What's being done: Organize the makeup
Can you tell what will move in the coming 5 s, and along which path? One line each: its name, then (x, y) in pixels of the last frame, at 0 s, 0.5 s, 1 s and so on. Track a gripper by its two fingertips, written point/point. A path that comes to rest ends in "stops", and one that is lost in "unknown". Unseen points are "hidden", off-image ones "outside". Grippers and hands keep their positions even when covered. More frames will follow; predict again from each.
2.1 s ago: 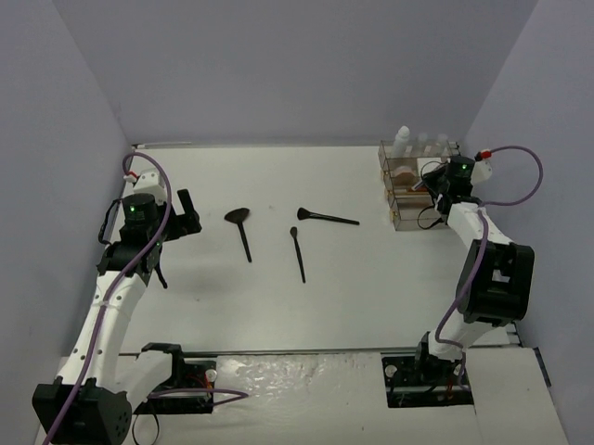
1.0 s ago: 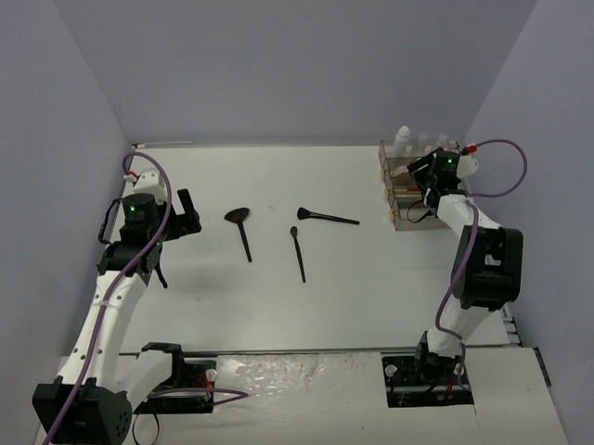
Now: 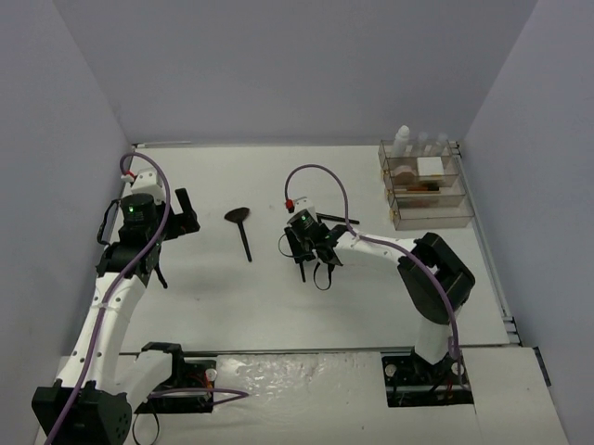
slim black makeup brush: (298, 253) (301, 250) (314, 239) (437, 207) (433, 206) (426, 214) stops
black powder brush: (327, 217) (327, 217) (327, 217) (327, 217) (327, 217) (327, 217) (327, 217) (327, 217) (325, 222) (327, 217) (381, 192)
robot's left gripper: (159, 221)/(194, 214) (156, 222)/(192, 214) (147, 219)/(184, 211) stops
robot's right gripper: (299, 253)/(314, 247) (294, 253)/(303, 250) (322, 224)/(326, 224) (437, 203)/(440, 207) (432, 202)/(434, 206) (415, 185)/(425, 198) (351, 177)/(380, 175) (305, 218)/(322, 201) (316, 226)/(324, 217) (318, 233)/(321, 230) (396, 184)/(400, 185)

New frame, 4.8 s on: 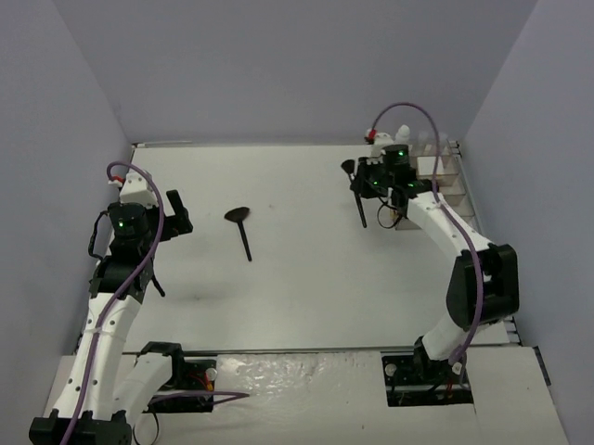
black powder brush: (355, 192) (420, 193) (426, 204) (432, 215) (433, 218) (434, 222) stops
black fan brush: (240, 230) (240, 230) (240, 230) (240, 230) (240, 230) (240, 230) (240, 230) (239, 231) (269, 221) (378, 200) (437, 201)
robot's right gripper: (349, 189)/(353, 188) (423, 187)/(426, 190) (449, 197)/(450, 201) (442, 197)/(446, 210) (392, 172)/(414, 189) (271, 208)/(299, 200) (232, 238)/(255, 225) (238, 237)/(248, 232) (255, 235)/(259, 233) (370, 177)/(375, 178) (435, 194)/(438, 198)

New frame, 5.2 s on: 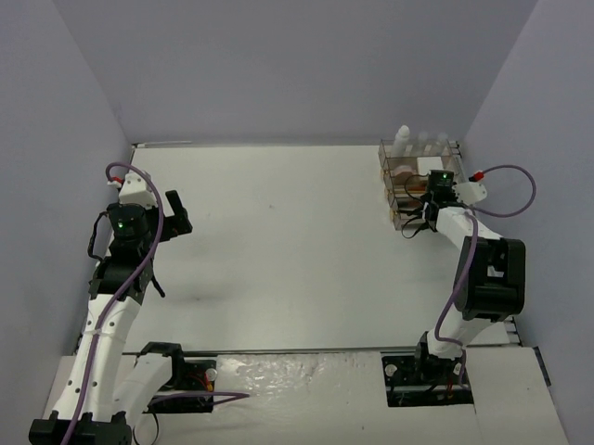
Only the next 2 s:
robot's left gripper: (147, 218)/(184, 210) (147, 218)/(184, 210) (148, 218)/(185, 210) (146, 218)/(183, 210) (138, 238)/(178, 232)
robot's right gripper: (432, 201)/(434, 205) (430, 204)/(432, 210) (428, 195)/(435, 212) (450, 168)/(481, 193) (429, 216)/(467, 229)

